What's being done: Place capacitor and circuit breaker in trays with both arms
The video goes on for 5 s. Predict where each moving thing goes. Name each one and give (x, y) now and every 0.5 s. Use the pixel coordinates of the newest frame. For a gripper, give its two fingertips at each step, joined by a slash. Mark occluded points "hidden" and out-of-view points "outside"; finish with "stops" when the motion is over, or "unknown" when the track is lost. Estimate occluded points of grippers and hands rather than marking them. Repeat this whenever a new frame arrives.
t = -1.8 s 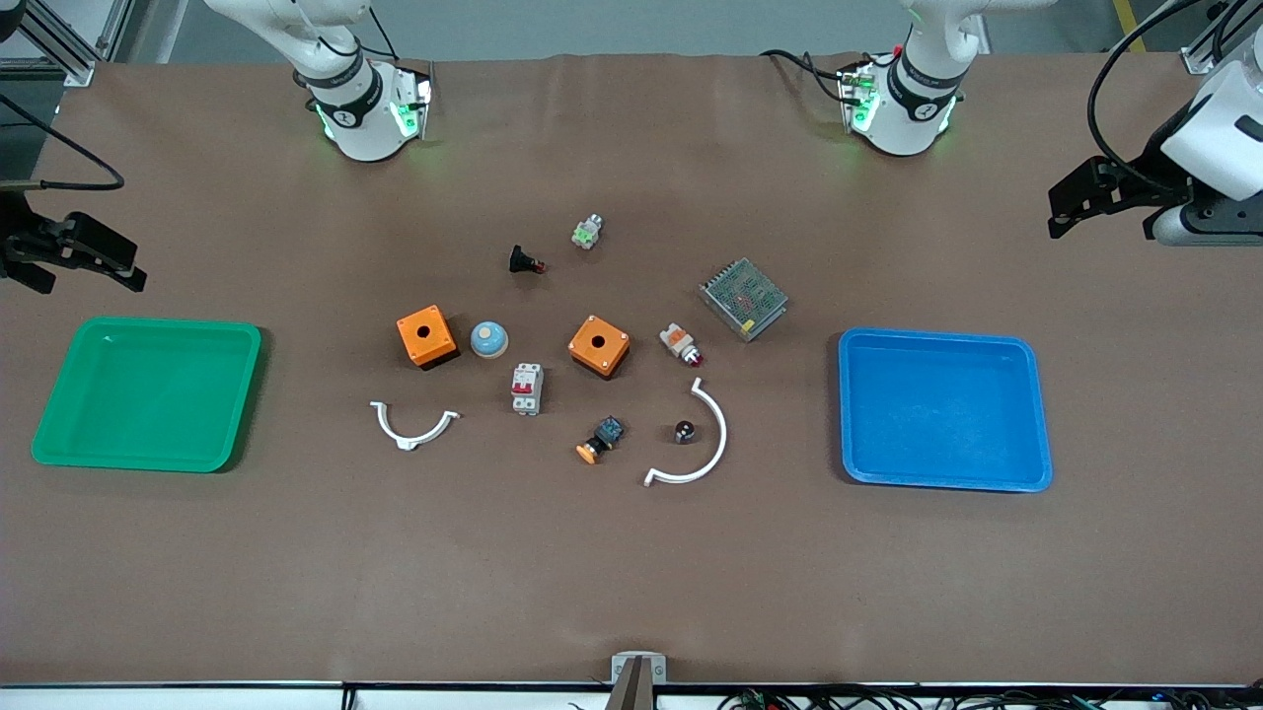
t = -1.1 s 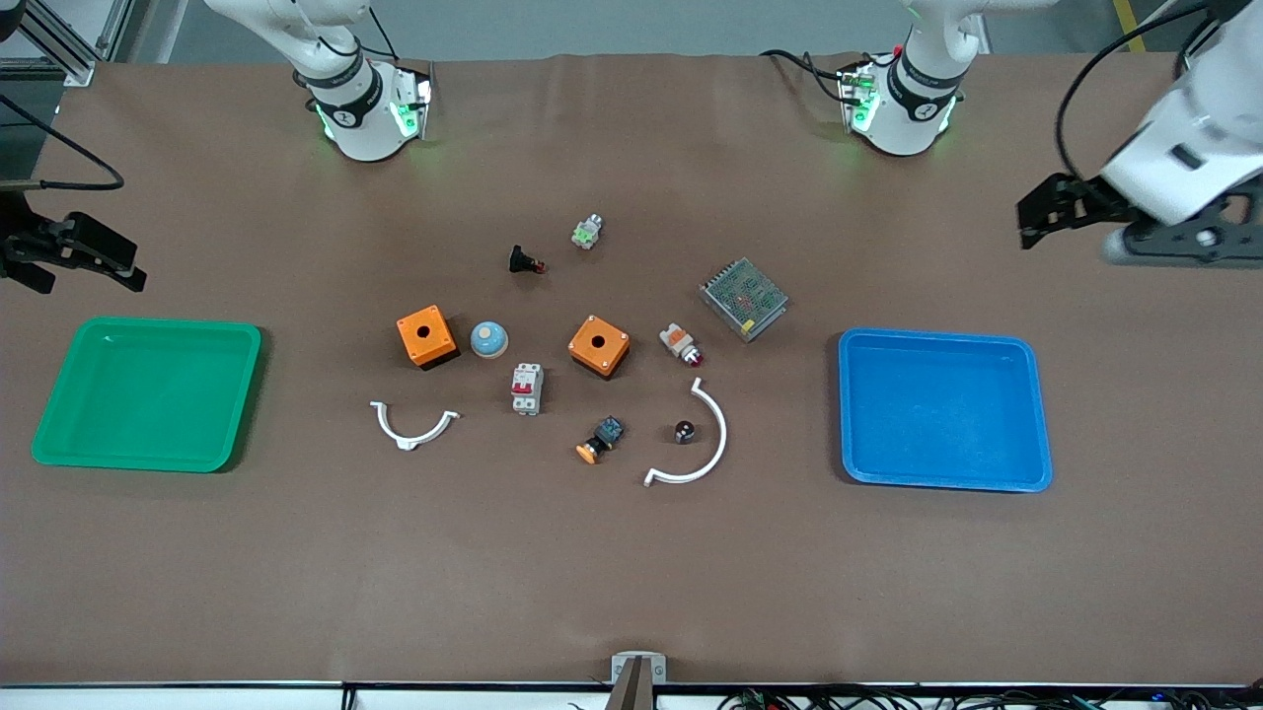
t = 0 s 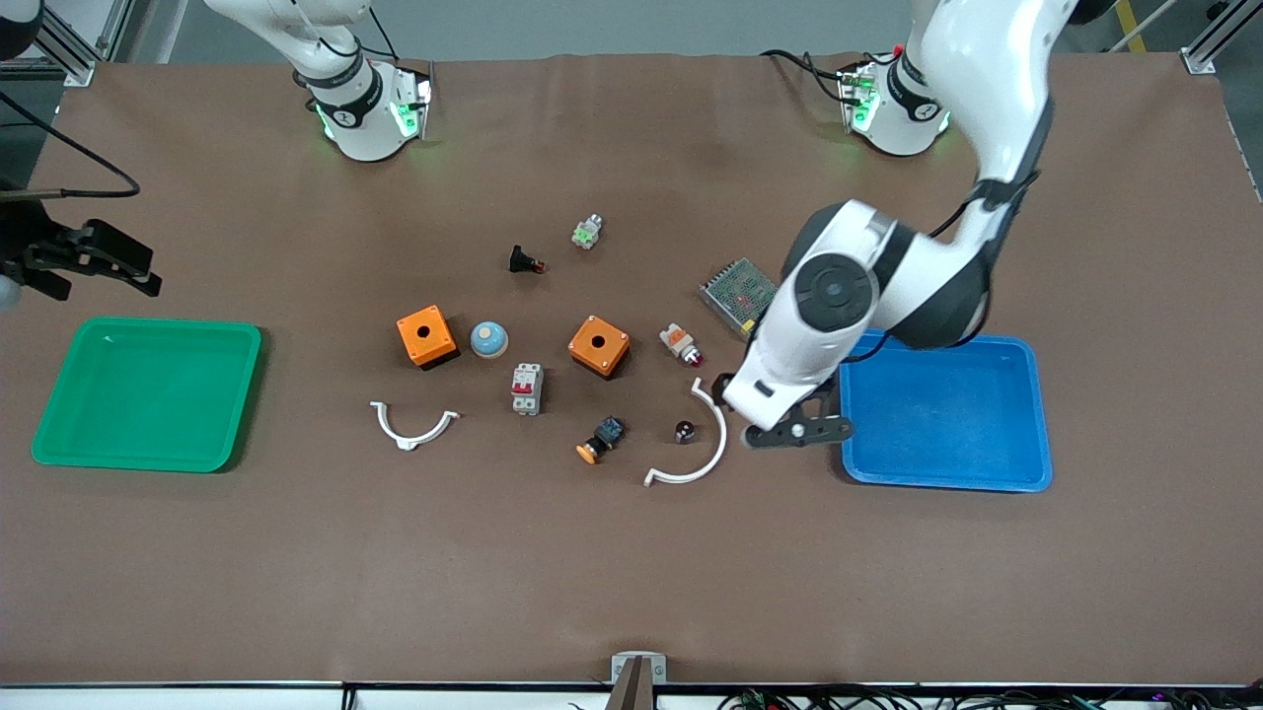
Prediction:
small black capacitor: (685, 432) hidden hidden hidden hidden hidden hidden hidden hidden (931, 424) (935, 424)
white circuit breaker with red switch: (527, 389) (527, 389) (527, 389) (527, 389) (527, 389) (527, 389) (527, 389) (527, 389) (526, 391) (525, 392) (478, 394)
robot's left gripper: (734, 403)/(796, 398) (683, 435)/(728, 428) (673, 435)/(711, 428) (667, 433)/(699, 427) (671, 433)/(690, 430) (700, 452)/(720, 448) (839, 461)/(861, 457) (924, 452)/(946, 449) (937, 439)/(957, 436) (927, 430)/(946, 427) (926, 428)/(962, 422)
robot's right gripper: (72, 292)/(155, 289) (200, 285)/(280, 277) (376, 295)/(447, 292) (458, 331)/(518, 329) (484, 353)/(539, 351) (492, 373)/(544, 372) (496, 382)/(547, 381) (504, 386)/(545, 386) (513, 390)/(535, 389) (511, 392)/(533, 392) (465, 395)/(488, 397)

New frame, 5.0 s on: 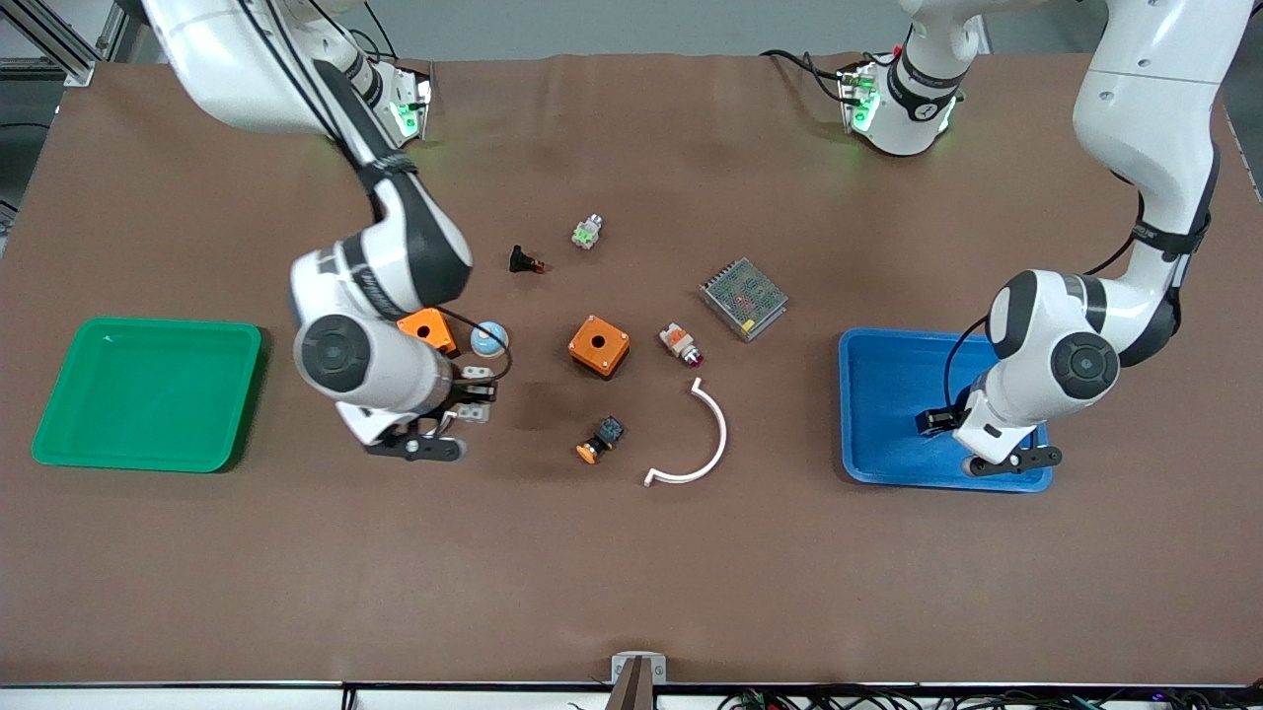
white circuit breaker with red switch: (474, 394) (342, 383) (193, 381) (96, 391) (95, 404) (123, 406) (134, 405) stops
robot's left gripper: (927, 429)/(966, 422) (959, 431)/(1018, 423) (1026, 405)/(1098, 394) (1089, 370)/(1172, 354) (1090, 330)/(1173, 315) (1084, 308)/(1167, 296) (1093, 278)/(1180, 267) (1079, 263)/(1163, 254) (1059, 252)/(1143, 246) (1066, 240)/(1151, 233) (1076, 234)/(1161, 226)
robot's right gripper: (458, 395)/(482, 397) (323, 384)/(348, 387) (157, 387)/(182, 387) (53, 392)/(81, 394) (65, 405)/(89, 406) (97, 407)/(120, 408) (109, 406)/(131, 407) (98, 409)/(134, 409) (44, 371)/(106, 372) (126, 314)/(193, 319) (173, 283)/(241, 287)

